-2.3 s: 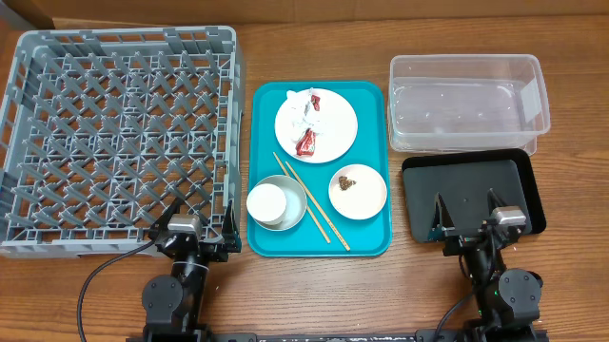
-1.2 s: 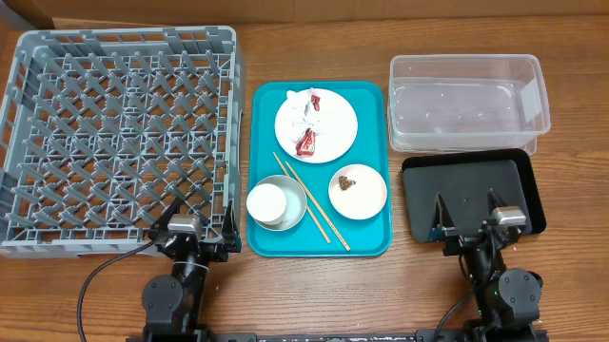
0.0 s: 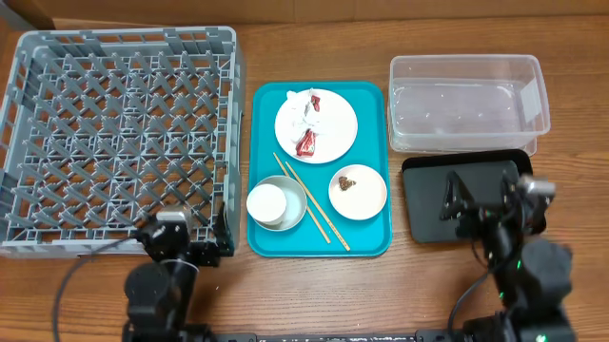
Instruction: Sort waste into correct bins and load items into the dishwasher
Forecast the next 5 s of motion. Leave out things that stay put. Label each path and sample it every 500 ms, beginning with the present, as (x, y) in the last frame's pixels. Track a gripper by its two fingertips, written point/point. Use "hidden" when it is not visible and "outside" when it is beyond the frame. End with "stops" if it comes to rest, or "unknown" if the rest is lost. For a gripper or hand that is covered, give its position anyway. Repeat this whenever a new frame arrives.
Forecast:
red wrapper: (308, 128) (308, 128) (308, 128) (308, 128) (308, 128) (337, 112) (416, 100) (452, 109) (456, 115) stops
crumpled white napkin: (304, 112) (304, 112) (304, 112) (304, 112) (304, 112) (323, 80) (410, 66) (445, 89) (443, 104) stops
robot's left gripper: (169, 205)/(221, 204) (163, 194)/(217, 190) stops
robot's right gripper: (450, 169)/(499, 171) (422, 118)/(470, 125) (382, 104)/(428, 103) (303, 95)/(346, 86) (293, 128)/(332, 123) (331, 111)/(337, 111) (455, 62)/(460, 64) (423, 51)/(461, 73) (323, 97)/(366, 97) (311, 133)/(345, 130) (316, 137)/(342, 136)

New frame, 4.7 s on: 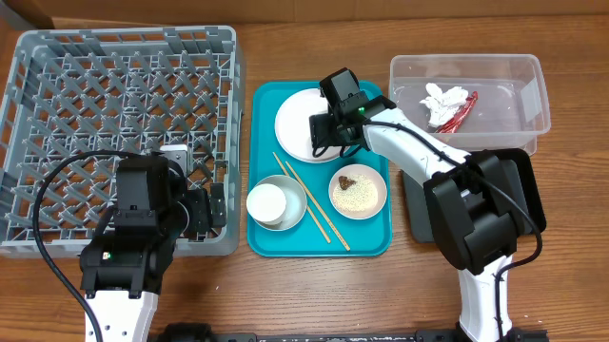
crumpled white napkin: (329, 123) (329, 123) (335, 112) (419, 49) (438, 111) stops
pink bowl: (358, 192) (358, 192) (358, 192) (358, 192) (358, 192) (358, 192) (358, 192) (358, 192) (359, 193) (370, 191) (395, 182)
white rice: (358, 194) (358, 194) (358, 194) (358, 194) (358, 194) (358, 194) (358, 194) (358, 194) (359, 195) (370, 193) (396, 187)
robot's right gripper: (314, 134)/(341, 132) (321, 137)/(337, 136) (343, 128)/(343, 128) (429, 57)/(429, 57) (446, 90)/(478, 101) (449, 129)/(485, 141) (330, 186)/(358, 180) (321, 193)/(338, 192) (326, 199)/(334, 198) (341, 196)/(341, 196) (382, 166)/(382, 166)

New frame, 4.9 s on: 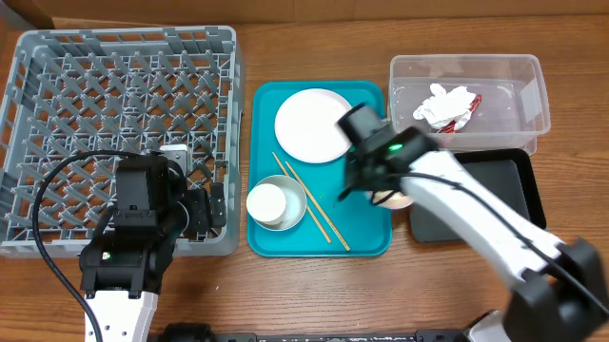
pink bowl: (391, 183) (413, 179) (434, 175) (454, 168) (471, 165) (460, 171) (447, 158) (384, 160) (354, 173) (349, 177) (349, 179)
white rice: (391, 186) (416, 188) (440, 191) (459, 197) (462, 201) stops
robot's right gripper: (365, 175)/(366, 175) (423, 154)/(423, 154) (424, 166)/(424, 166) (461, 151)/(461, 151) (484, 148)/(484, 148) (488, 146)/(488, 146) (448, 147)/(448, 147) (367, 162)/(367, 162) (332, 186)/(333, 185) (318, 178)/(333, 173) (284, 207)/(300, 198)

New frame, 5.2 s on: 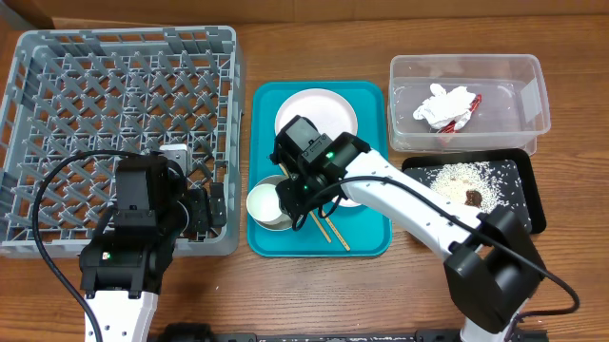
white cup: (267, 203) (275, 198) (295, 142) (323, 102) (317, 104) (305, 113) (305, 112) (306, 110) (306, 108) (272, 111) (186, 155)
robot's left gripper: (165, 196)/(218, 192) (165, 196)/(218, 192) (184, 178)/(234, 178) (247, 125)/(282, 145) (282, 102)/(300, 140) (305, 116)/(314, 146) (301, 111)/(312, 143) (296, 110)/(307, 139) (295, 111)/(305, 134) (256, 118)/(275, 126) (136, 184)/(166, 173)
robot's right gripper: (283, 209)/(299, 201) (287, 201)/(288, 201) (313, 143)/(313, 143) (353, 99)/(354, 99) (331, 112)/(331, 112) (323, 119)/(323, 119) (323, 119)/(323, 120) (324, 119)/(324, 119) (323, 119)/(326, 121) (387, 118)/(404, 125) (491, 122)/(513, 134)

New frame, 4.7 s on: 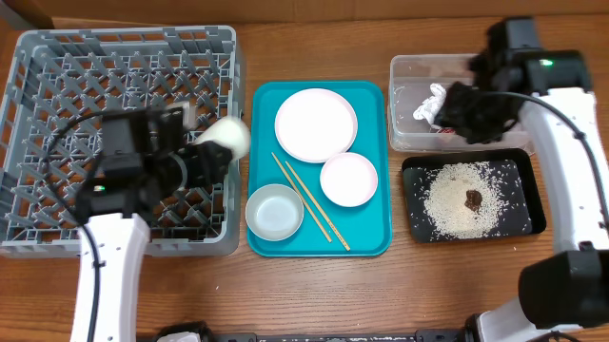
white cup: (223, 141) (154, 167) (148, 185) (149, 192) hidden (149, 192) stops
grey bowl: (274, 212) (274, 212) (274, 212) (274, 212) (274, 212) (274, 212) (275, 205) (276, 174) (246, 146) (216, 118) (192, 112)
robot's left gripper: (198, 160)/(223, 155) (125, 191)/(155, 179) (136, 199)/(164, 189) (120, 177)/(168, 159) (229, 158)/(279, 164) (287, 198)/(323, 212) (300, 219)/(301, 219) (301, 179)/(301, 179) (227, 124)/(227, 124) (203, 107)/(203, 107) (204, 113)/(204, 113)
robot's right gripper: (439, 122)/(459, 131) (494, 124)/(516, 136) (494, 126)/(516, 137) (484, 125)/(527, 147) (510, 128)/(556, 161) stops

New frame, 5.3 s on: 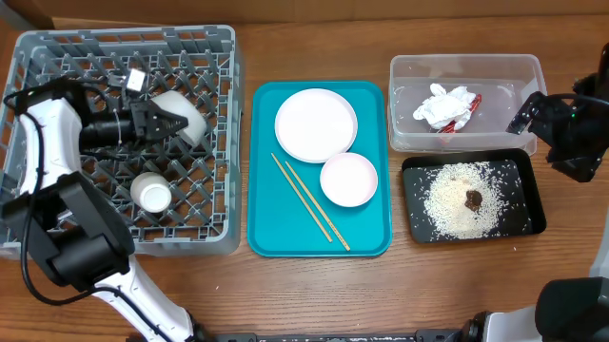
pink bowl: (348, 180) (353, 178) (353, 178) (353, 178) (353, 178) (353, 178) (351, 175) (307, 142) (236, 90) (193, 63) (193, 74)
white cup: (151, 192) (162, 185) stops
grey bowl: (180, 117) (172, 139) stops
robot's left gripper: (186, 122)/(187, 122) (163, 155)/(178, 142) (146, 131)/(179, 126) (234, 115)/(280, 131) (338, 147)/(373, 178) (356, 192)/(367, 205) (357, 199)/(357, 199) (349, 137)/(349, 137) (244, 74)/(244, 74) (190, 52)/(190, 52) (183, 66)/(183, 66)
robot's right gripper: (509, 130)/(554, 164) (509, 131)/(554, 165) (508, 133)/(553, 166) (511, 137)/(556, 172) (519, 140)/(565, 176) stops

